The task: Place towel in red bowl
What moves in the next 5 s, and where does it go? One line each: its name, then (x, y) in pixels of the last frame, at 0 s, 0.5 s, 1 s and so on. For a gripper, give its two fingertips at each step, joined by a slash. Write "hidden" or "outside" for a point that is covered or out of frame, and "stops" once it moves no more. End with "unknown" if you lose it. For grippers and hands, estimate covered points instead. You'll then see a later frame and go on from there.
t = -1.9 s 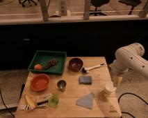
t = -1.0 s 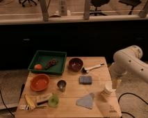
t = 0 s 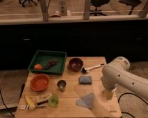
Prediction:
robot's right gripper: (108, 99)/(102, 81) (106, 103)/(99, 85) (103, 107)/(94, 89) (99, 110)/(90, 92) (97, 111)/(88, 94) (96, 111)/(87, 94) (95, 111)/(86, 95) (94, 111)/(86, 95) (93, 111)/(85, 95) (93, 111)/(85, 95) (91, 108)/(86, 98)

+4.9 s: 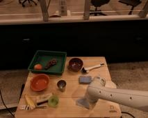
robot's right gripper: (91, 109)/(86, 97) (89, 104)/(88, 101) (88, 101)/(88, 100) (89, 100)/(87, 98) (90, 103)/(85, 94) (90, 103)/(86, 94) (91, 105)/(84, 92) (92, 106)/(84, 91) stops

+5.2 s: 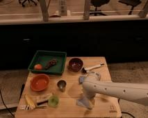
robot's right gripper: (91, 107)/(83, 92) (91, 107)/(83, 92) (91, 107)/(84, 92) (91, 107)/(84, 93) (91, 107)/(84, 93) (90, 106)/(84, 94) (88, 102)/(86, 98) (89, 100)/(87, 97) (89, 101)/(86, 97) (91, 105)/(85, 93) (92, 106)/(84, 91)

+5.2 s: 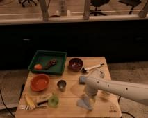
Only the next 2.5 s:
grey-blue towel: (86, 103) (86, 103) (86, 103) (86, 102) (85, 101) (84, 99)
robot's right gripper: (92, 106)/(84, 91) (91, 107)/(84, 92) (91, 107)/(83, 92) (89, 104)/(85, 96) (87, 100)/(87, 99) (87, 99)/(86, 99)

